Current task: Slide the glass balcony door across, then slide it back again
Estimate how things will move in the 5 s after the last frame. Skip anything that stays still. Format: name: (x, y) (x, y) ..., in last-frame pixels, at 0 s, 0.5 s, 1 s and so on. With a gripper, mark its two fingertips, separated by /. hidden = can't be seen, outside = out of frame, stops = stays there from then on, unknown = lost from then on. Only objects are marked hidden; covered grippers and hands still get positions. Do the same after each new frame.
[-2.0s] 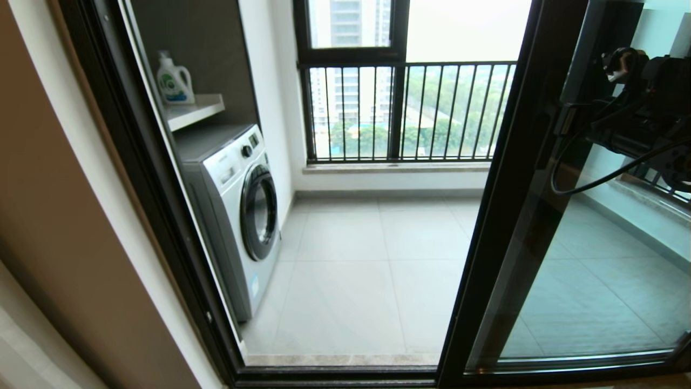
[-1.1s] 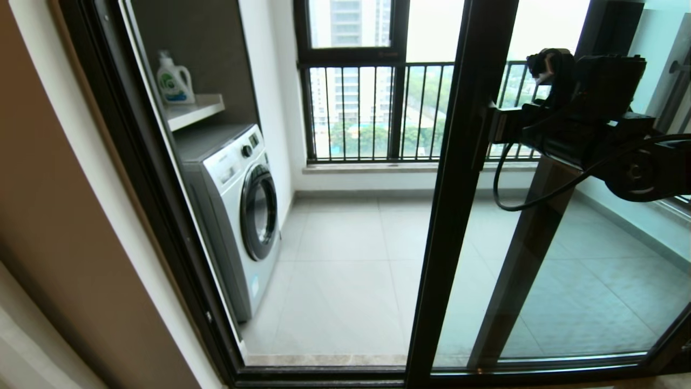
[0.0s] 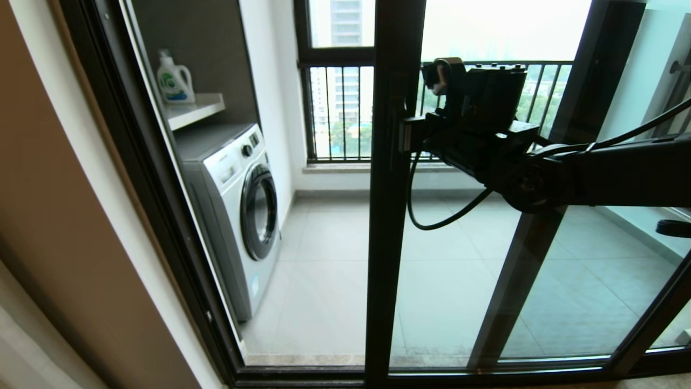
black-framed sliding glass door: (532, 190) (516, 188) (503, 187) (490, 185) (477, 184) stops
robot's right gripper: (386, 110)/(388, 110) (349, 109)/(350, 109) (314, 122)/(315, 122) (336, 107)/(338, 107) (435, 88)/(437, 88) outside outside outside outside outside outside

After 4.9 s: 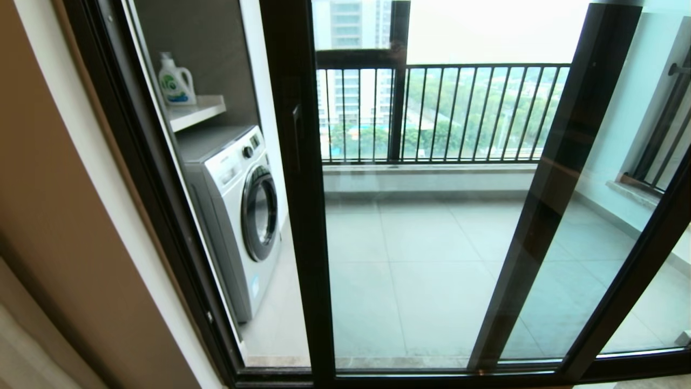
robot's left gripper: outside outside outside outside outside (105, 135)/(107, 135) (211, 106)/(213, 106) (290, 103)/(291, 103) (327, 116)/(329, 116) (319, 115)/(321, 115) (303, 113)/(305, 113)

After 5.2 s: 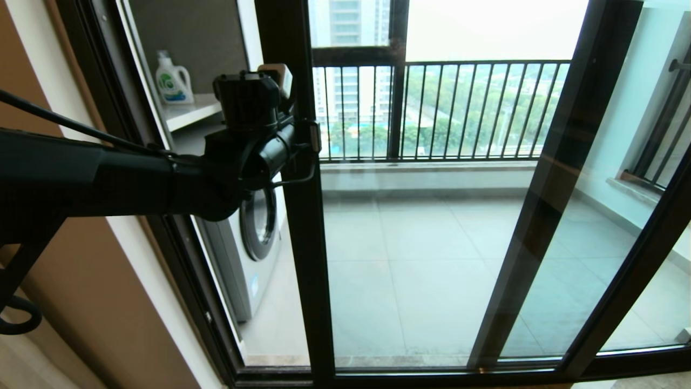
black-framed sliding glass door: (475, 184) (468, 183) (456, 182) (445, 182) (429, 180) (409, 179) (389, 178) (373, 178) (368, 178) stops
robot's left gripper: (297, 111)/(299, 111) (280, 112)/(282, 112) (263, 116)/(265, 115) (241, 120)/(243, 120) (210, 122)/(212, 122) (184, 122)/(185, 122) (156, 124)/(158, 123) (138, 126)/(139, 126) (124, 128)/(126, 128) (118, 130)/(120, 129) (125, 127)/(126, 126)

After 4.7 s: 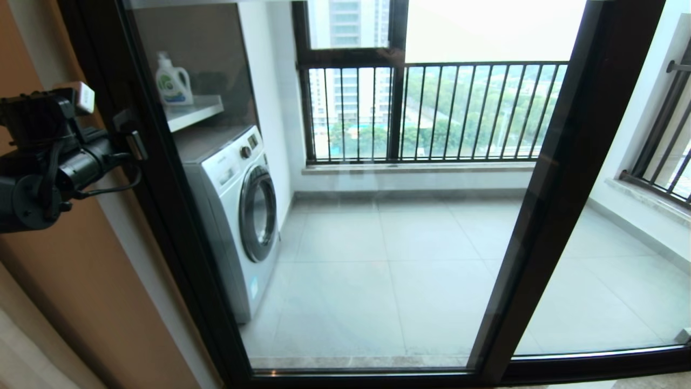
robot's left gripper: (117, 129)/(118, 129) (137, 123)/(139, 123) (144, 118)/(146, 118) (139, 117)/(140, 117) (98, 131)/(100, 131) (110, 145)/(112, 145) (123, 145)/(125, 145) (147, 148)/(148, 148) (157, 147)/(159, 147) (173, 133)/(174, 133) (168, 115)/(169, 115)

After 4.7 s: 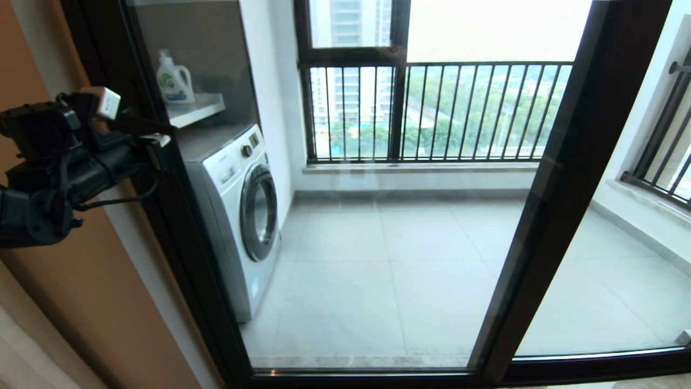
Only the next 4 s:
robot's left gripper: (172, 127)/(173, 127) (164, 109)/(165, 109) (163, 148)/(164, 148) (121, 182)/(123, 183) (40, 251)/(41, 252) outside outside outside outside

